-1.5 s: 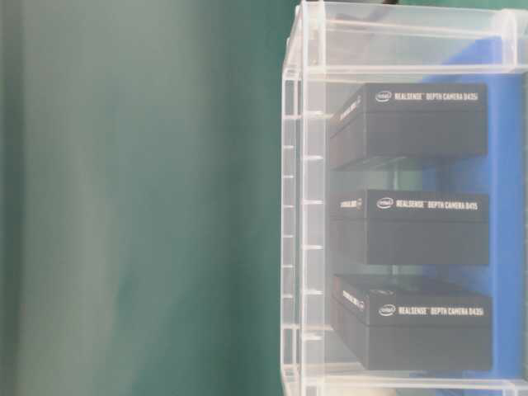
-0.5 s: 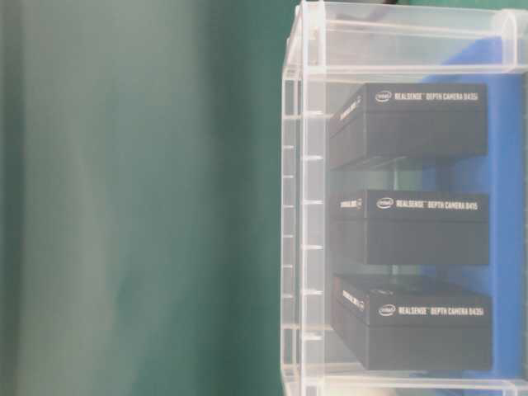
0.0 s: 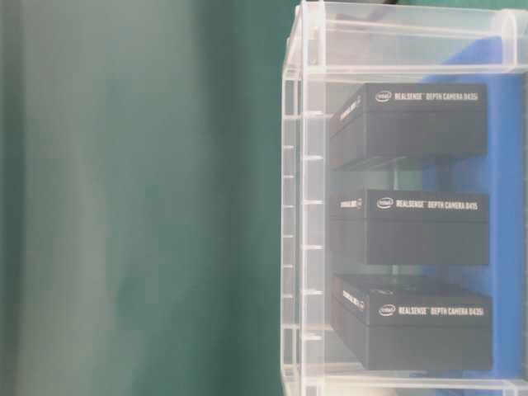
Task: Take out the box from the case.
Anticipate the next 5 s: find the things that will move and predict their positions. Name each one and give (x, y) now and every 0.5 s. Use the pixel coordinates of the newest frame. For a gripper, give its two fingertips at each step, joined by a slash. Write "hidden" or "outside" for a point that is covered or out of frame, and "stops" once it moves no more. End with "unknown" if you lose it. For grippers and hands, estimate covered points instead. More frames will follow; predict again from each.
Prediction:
robot's right gripper: outside outside outside outside outside outside outside outside outside (228, 28)/outside (232, 106)/(239, 17)

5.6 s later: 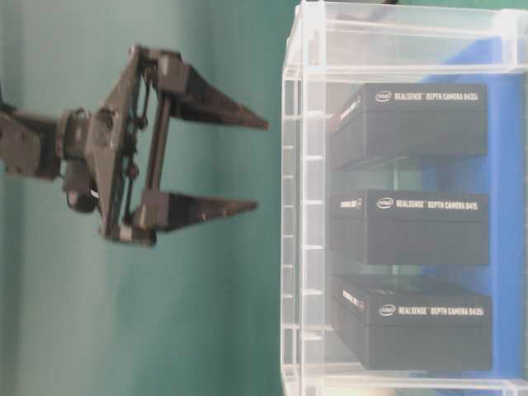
robot's right gripper: (246, 211)/(259, 119) (262, 272)/(278, 181) (265, 282)/(282, 192) (265, 281)/(281, 192) (265, 281)/(281, 192) (265, 281)/(281, 192) (285, 283)/(298, 193) (310, 276)/(322, 187) (331, 269)/(343, 182) (359, 270)/(370, 184) (364, 274)/(376, 187)

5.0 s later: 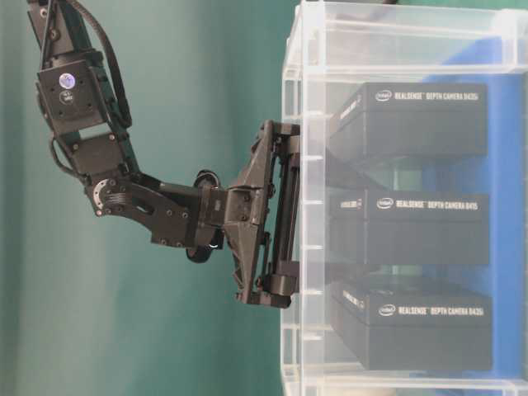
black RealSense D415 box: (411, 228) (411, 223) (409, 221) (390, 219) (333, 227) (279, 229) (224, 230) (211, 227) (204, 226) (204, 222) (204, 221)
robot's right gripper: (364, 274)/(376, 187) (367, 258)/(375, 194) (367, 257)/(375, 192) (347, 253)/(353, 188) (288, 258)/(294, 194) (208, 261)/(218, 198) (172, 259)/(183, 196) (171, 256)/(181, 193) (161, 254)/(172, 190) stops

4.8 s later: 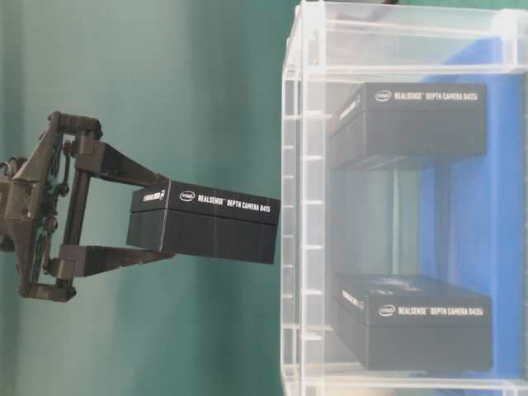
black RealSense D415 box: (204, 222) (204, 219) (200, 231) (193, 241) (184, 259) (175, 273) (249, 279) (454, 245) (465, 237) (477, 228) (487, 221)
robot's right gripper: (161, 253)/(172, 190) (161, 254)/(170, 189) (150, 272)/(161, 195) (129, 282)/(141, 186) (87, 307)/(111, 181) (77, 315)/(104, 182) (123, 323)/(145, 187) (359, 315)/(371, 173) (503, 292)/(515, 162) (505, 294)/(517, 163) (502, 296)/(513, 142)

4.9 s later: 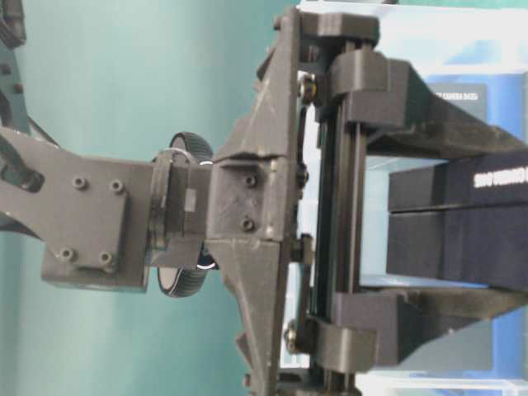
black RealSense D415 box: (483, 221) (499, 223) stops
robot's right gripper: (505, 289)/(516, 159) (491, 312)/(506, 140) (487, 313)/(503, 141) (335, 335)/(368, 164) (270, 329)/(302, 161) (263, 323)/(293, 157) (215, 165)/outside outside outside outside outside

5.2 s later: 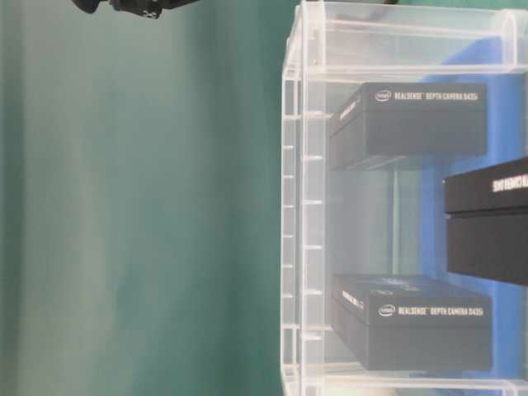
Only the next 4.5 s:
robot's left gripper: outside outside outside outside (199, 358)/(180, 273) (203, 341)/(188, 254) (203, 345)/(189, 257) (203, 346)/(189, 258) (203, 352)/(191, 263) (203, 351)/(191, 263)

